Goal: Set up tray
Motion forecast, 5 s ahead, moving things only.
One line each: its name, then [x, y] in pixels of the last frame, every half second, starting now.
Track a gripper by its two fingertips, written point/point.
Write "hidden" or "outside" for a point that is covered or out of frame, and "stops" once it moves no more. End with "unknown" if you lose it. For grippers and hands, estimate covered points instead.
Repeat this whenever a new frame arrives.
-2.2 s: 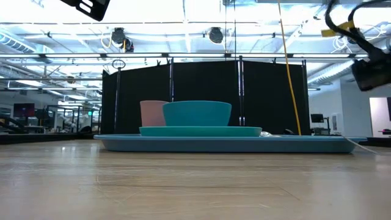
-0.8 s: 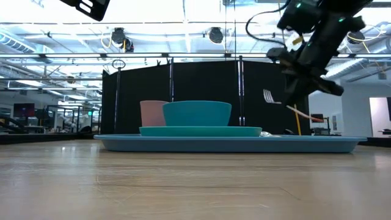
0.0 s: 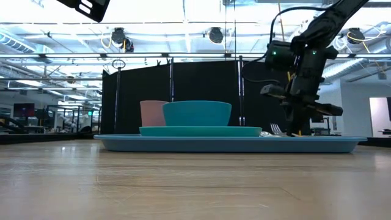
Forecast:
right gripper: [292, 138]/[288, 137] [294, 143]/[290, 142] [290, 143]/[286, 142] [291, 140]/[280, 139] [281, 131]/[275, 129] [265, 125]/[260, 124] [255, 133]/[251, 131] [254, 133]/[250, 131] [254, 133]/[250, 132] [254, 135]/[250, 133] [256, 137]/[252, 136]

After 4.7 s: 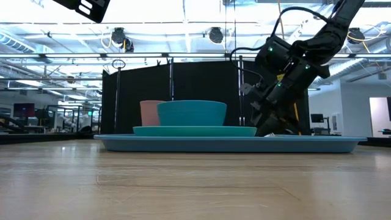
left gripper: outside outside outside outside outside outside outside outside outside [59, 12]/[59, 14] [65, 25]/[65, 28]
right gripper: [257, 137]/[252, 136] [256, 137]/[252, 136] [246, 124]/[242, 121] [230, 102]/[228, 100] [236, 95]/[234, 94] [244, 117]/[242, 115] [246, 42]/[247, 44] [273, 40]/[274, 42] [300, 37]/[301, 40] [321, 35]/[322, 38] [318, 39]/[319, 41]

